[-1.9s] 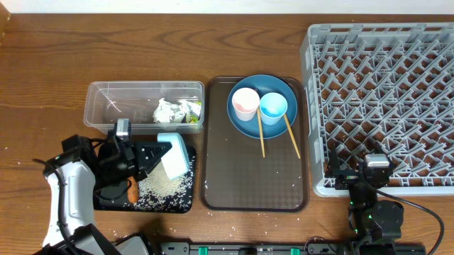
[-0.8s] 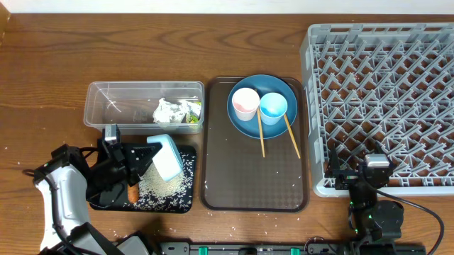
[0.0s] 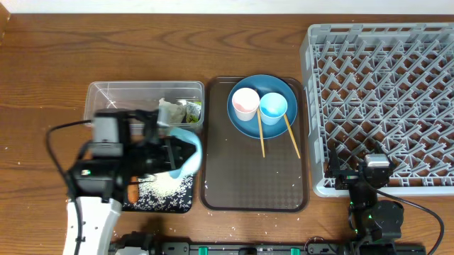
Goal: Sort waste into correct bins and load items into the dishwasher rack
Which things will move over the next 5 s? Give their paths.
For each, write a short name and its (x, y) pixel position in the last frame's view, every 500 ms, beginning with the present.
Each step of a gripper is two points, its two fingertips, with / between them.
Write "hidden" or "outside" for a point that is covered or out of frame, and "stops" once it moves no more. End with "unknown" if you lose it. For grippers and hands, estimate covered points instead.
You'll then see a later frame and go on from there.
light blue bowl: (184, 152) (215, 166) (226, 166) stops
wooden chopstick: (292, 136) (292, 136) (292, 136) (292, 136) (292, 136) (292, 136) (292, 136) (292, 136) (292, 136) (295, 122) (300, 98)
robot's left gripper: (195, 149)/(196, 149) (235, 162)/(236, 162) (240, 167)/(247, 168) (240, 150)/(258, 153) (177, 126)/(207, 127) (143, 131)/(177, 122) (142, 136)/(178, 127) stops
robot's right gripper: (333, 145)/(373, 144) (333, 145)/(373, 144) (333, 145)/(373, 144) (333, 145)/(373, 144) (329, 147)/(367, 145) (344, 130)/(389, 126) (313, 111)/(329, 113) (291, 134)/(301, 133) (293, 143)/(301, 142) (297, 149)/(297, 149) (303, 127)/(303, 127)

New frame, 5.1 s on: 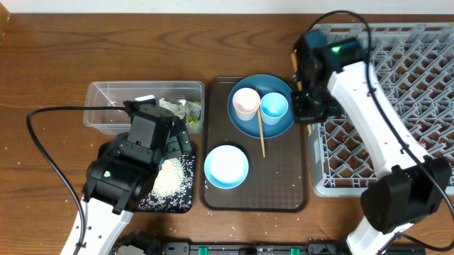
wooden chopstick: (302, 93) (326, 90) (323, 105) hidden hidden hidden hidden hidden hidden hidden hidden
wooden chopstick: (261, 132) (261, 132) (261, 132) (261, 132) (261, 132) (261, 132) (261, 132) (259, 120) (260, 87) hidden hidden
robot's right gripper: (308, 121)/(308, 121) (331, 111)/(331, 111) (323, 121)/(333, 120) (289, 118)/(297, 117) (257, 132)/(262, 131) (261, 137)/(266, 136) (261, 149)/(263, 148) (265, 146)/(265, 146) (281, 113)/(281, 113) (326, 101)/(326, 101) (329, 106)/(331, 106)

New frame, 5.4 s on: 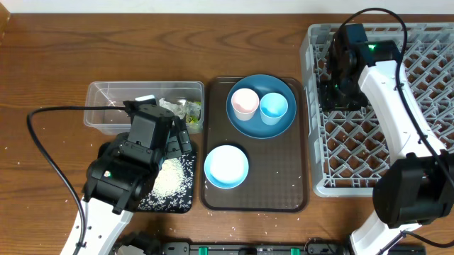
light blue bowl: (226, 166) (226, 166) (226, 166) (226, 166) (226, 166) (226, 168) (224, 173) (232, 174) (239, 172) stops
robot's left gripper: (141, 136)/(179, 127) (141, 136)/(179, 127) (139, 131)/(177, 121) (96, 148)/(131, 127) (85, 157)/(117, 132) stops
robot's right gripper: (324, 109)/(338, 109) (276, 125)/(286, 124) (232, 148)/(242, 143) (214, 163)/(225, 156) (209, 179)/(219, 172) (215, 186)/(223, 180) (224, 181)/(232, 175) (244, 167)/(252, 162) (222, 169)/(231, 162) (221, 195)/(230, 187) (220, 192)/(229, 184)

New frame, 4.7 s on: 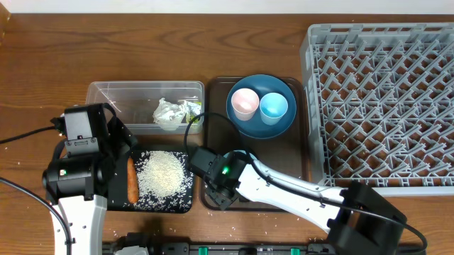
light blue bowl: (239, 171) (240, 171) hidden hidden hidden (334, 30) (339, 43) (351, 50) (352, 64) stops
robot's right gripper: (222, 194)/(230, 186) (224, 191)/(228, 187) (227, 188)/(227, 188) (235, 125)/(235, 125) (319, 44)/(319, 44) (335, 33)/(335, 33) (345, 44)/(345, 44) (353, 55)/(354, 55) (376, 63)/(382, 68) (372, 47)/(378, 50) (340, 72)/(350, 74)

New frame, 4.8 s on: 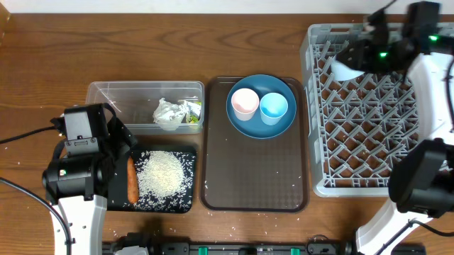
pink cup: (245, 104) (245, 104) (245, 104) (245, 104) (245, 104) (245, 104) (245, 104) (225, 63) (248, 61) (259, 66) (265, 71)
robot's left gripper: (85, 157)/(118, 132) (84, 144)/(115, 118) (169, 124)/(197, 111) (217, 88)/(245, 83) (222, 100)/(239, 98) (227, 105)/(235, 104) (232, 104)/(232, 104) (208, 68)/(209, 67) (227, 62)/(228, 62) (255, 77)/(255, 76) (255, 77)/(255, 76)
robot's right gripper: (335, 59)/(343, 61) (357, 75)/(384, 81) (355, 98)/(395, 107) (355, 105)/(394, 114) (356, 105)/(394, 114) (356, 105)/(394, 114) (354, 106)/(395, 115) (349, 105)/(389, 111) (310, 110)/(319, 88) (301, 112)/(299, 81) (288, 122)/(281, 84)

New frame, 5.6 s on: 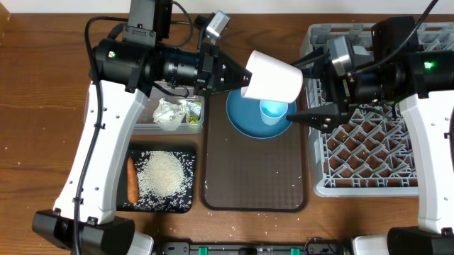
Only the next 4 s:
pink cup: (272, 78) (278, 83) (283, 88) (292, 84) (324, 82) (360, 91) (361, 102) (357, 109) (351, 116)
robot's left gripper: (254, 81)/(255, 81) (266, 90)/(267, 90) (260, 95)/(265, 93) (233, 85)/(245, 83) (217, 89)/(231, 87) (211, 94)/(225, 92) (207, 94)/(221, 92) (207, 94)/(221, 92) (212, 94)/(226, 92)
robot's right gripper: (287, 115)/(281, 74) (285, 109)/(280, 81) (284, 107)/(281, 82) (286, 106)/(286, 85) (330, 87)/(349, 81) (353, 95)/(375, 96) (356, 105)/(377, 108) (351, 106)/(378, 111) (347, 105)/(375, 109)

